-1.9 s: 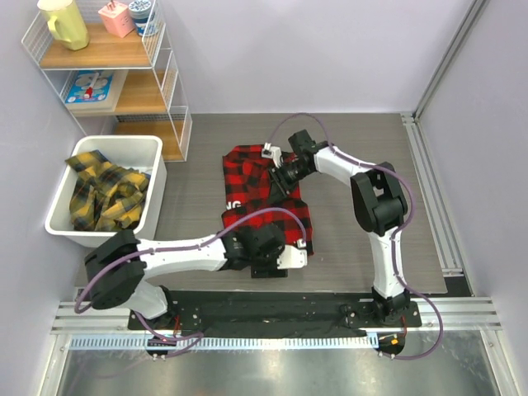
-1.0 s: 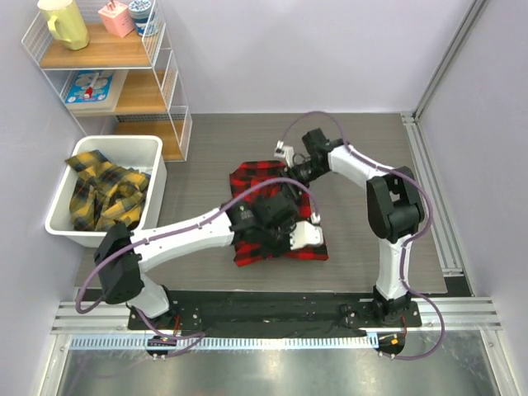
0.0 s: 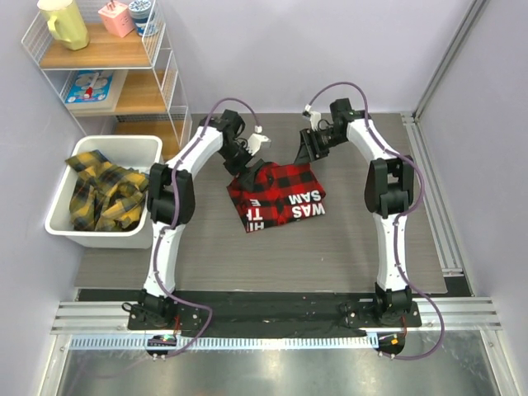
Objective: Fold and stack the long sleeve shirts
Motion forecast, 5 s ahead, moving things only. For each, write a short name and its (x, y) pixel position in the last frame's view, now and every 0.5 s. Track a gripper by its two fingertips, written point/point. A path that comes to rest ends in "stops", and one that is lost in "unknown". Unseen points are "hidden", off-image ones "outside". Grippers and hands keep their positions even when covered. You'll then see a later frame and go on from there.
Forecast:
red and black plaid shirt: (277, 195) (291, 213) (296, 220) (300, 224) (300, 224) (298, 224) stops
robot's left gripper: (242, 179)/(253, 191) (260, 195)/(269, 201) (253, 188)/(265, 195) (272, 193)/(282, 201) (278, 202)/(283, 208) (277, 200)/(277, 200) (259, 206)/(259, 206) (241, 203)/(254, 204) (239, 230)/(257, 227) (259, 229)/(271, 228) (275, 219)/(275, 219)
robot's right gripper: (294, 166)/(302, 164) (312, 200)/(320, 200) (334, 198)/(347, 196) (330, 204)/(342, 206) (330, 210)/(334, 211) (330, 207)/(330, 207) (314, 206)/(314, 206) (315, 200)/(321, 204) (319, 214)/(327, 218) (321, 218)/(328, 221) (326, 218)/(326, 218)

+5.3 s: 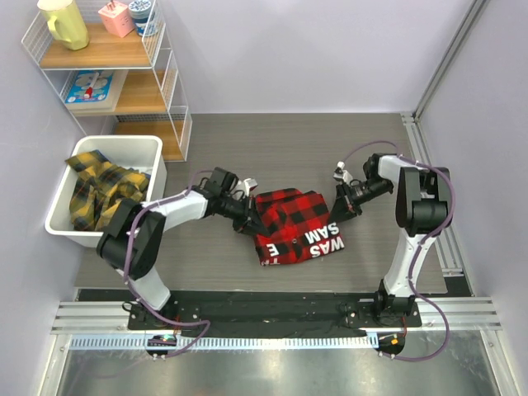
red and black plaid shirt: (296, 227) (295, 224) (295, 223) (295, 221) (299, 207) (302, 196) (303, 189) (303, 185) (299, 181) (294, 176) (295, 197)
robot's left gripper: (268, 234)/(268, 234) (252, 224)/(261, 220) (245, 215)/(258, 212) (254, 217)/(256, 217) (259, 195)/(259, 195) (266, 174)/(267, 174) (258, 174)/(258, 174) (255, 158)/(264, 155) (269, 163)/(270, 163) (260, 148)/(260, 148) (256, 232)/(257, 239)
robot's right gripper: (328, 223)/(328, 223) (326, 220)/(329, 222) (322, 189)/(332, 191) (312, 192)/(314, 192) (326, 180)/(326, 180) (334, 172)/(334, 172) (331, 171)/(331, 171) (326, 162)/(326, 162) (325, 162)/(325, 162) (324, 146)/(324, 146) (339, 229)/(343, 226)

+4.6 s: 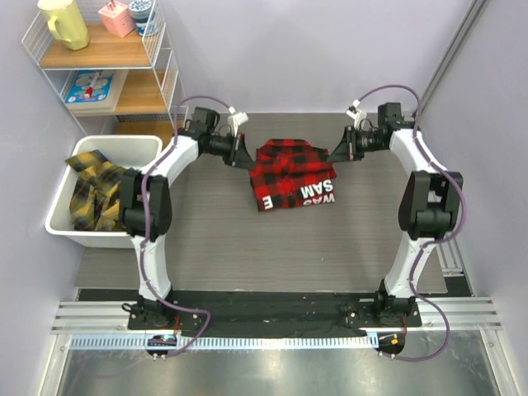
red and black plaid shirt: (293, 175) (295, 207) (295, 207) (292, 193) (288, 179) (290, 188) (298, 219) (297, 219) (297, 213) (301, 173) (303, 171)
robot's left gripper: (257, 169)/(257, 169) (247, 244)/(248, 255) (270, 199)/(275, 204) (257, 168)/(264, 170) (251, 189)/(261, 192) (256, 204)/(257, 204) (251, 263)/(251, 264) (252, 234)/(258, 242) (260, 221)/(266, 229) (253, 185)/(261, 190) (266, 191)/(277, 198)
robot's right gripper: (328, 162)/(328, 162) (349, 241)/(354, 229) (323, 201)/(329, 200) (309, 163)/(318, 162) (319, 186)/(332, 185) (322, 200)/(322, 200) (335, 259)/(333, 251) (333, 219)/(339, 209) (309, 203)/(312, 202) (301, 158)/(314, 154) (326, 169)/(340, 162)

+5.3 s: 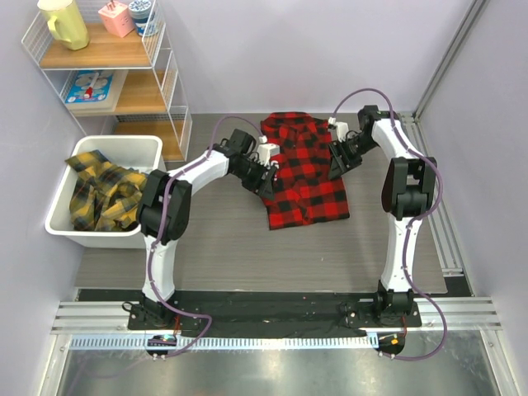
red and black plaid shirt: (303, 171) (303, 171) (306, 192) (307, 197) (296, 202) stops
robot's left gripper: (264, 194)/(275, 200) (271, 200)/(272, 200) (266, 256)/(266, 266) (282, 220)/(285, 229) (263, 232)/(265, 236) (254, 232)/(258, 241) (253, 234)/(258, 245) (247, 238)/(253, 250) (271, 250)/(272, 262) (286, 266)/(286, 267) (292, 269)/(293, 279)
robot's right gripper: (329, 178)/(337, 175) (333, 187)/(333, 187) (358, 257)/(355, 242) (343, 218)/(344, 213) (316, 245)/(318, 243) (314, 206)/(323, 201) (309, 202)/(317, 198) (310, 223)/(311, 221) (315, 220)/(318, 217) (310, 231)/(315, 230) (308, 231)/(314, 230)

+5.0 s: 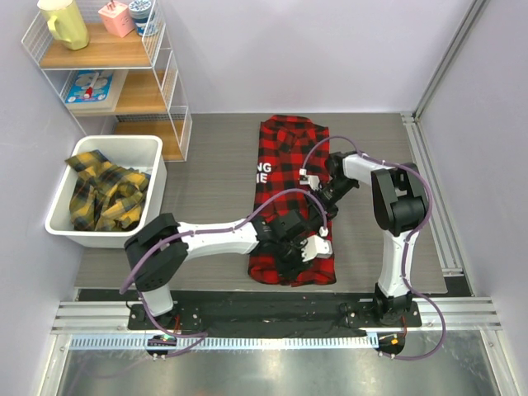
red and black plaid shirt: (292, 203) (290, 196) (289, 194) (288, 191) (287, 189) (285, 194) (283, 200) (283, 192) (282, 183) stops
robot's left gripper: (294, 270)/(295, 278) (247, 206)/(262, 227) (253, 193)/(260, 222) (255, 246)/(247, 274) (260, 251)/(255, 267) (265, 265)/(265, 265) (263, 256)/(263, 256) (263, 203)/(263, 203) (258, 184)/(258, 185) (248, 175)/(254, 185) (270, 206)/(278, 205)
robot's right gripper: (308, 231)/(314, 230) (301, 216)/(307, 212) (306, 183)/(320, 160) (331, 272)/(323, 246) (323, 262)/(317, 251) (323, 259)/(323, 259) (319, 246)/(319, 246) (310, 190)/(310, 190) (305, 172)/(305, 172) (308, 179)/(310, 162) (292, 191)/(300, 189)

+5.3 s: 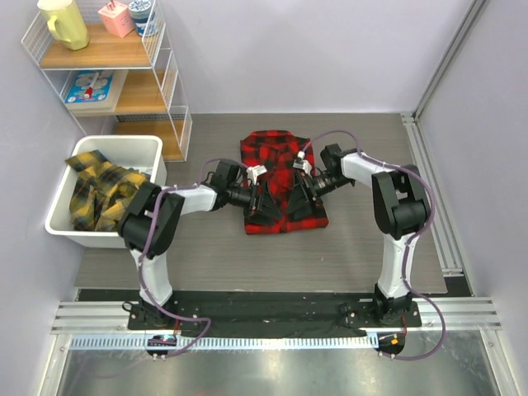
robot's left gripper: (274, 224)/(282, 217) (261, 228)/(270, 224) (259, 239)/(268, 233) (254, 212)/(263, 212) (257, 202)/(267, 202) (255, 203)/(266, 202) (254, 201)/(265, 201) (252, 201)/(263, 200) (251, 203)/(263, 202) (251, 204)/(262, 203) (256, 194)/(266, 191)
robot's right gripper: (286, 211)/(295, 217) (299, 213)/(308, 223) (292, 220)/(300, 231) (296, 191)/(306, 201) (279, 170)/(289, 180) (288, 179)/(298, 190) (278, 176)/(288, 187) (286, 166)/(297, 176) (285, 193)/(297, 205) (279, 173)/(289, 187) (280, 163)/(289, 176)

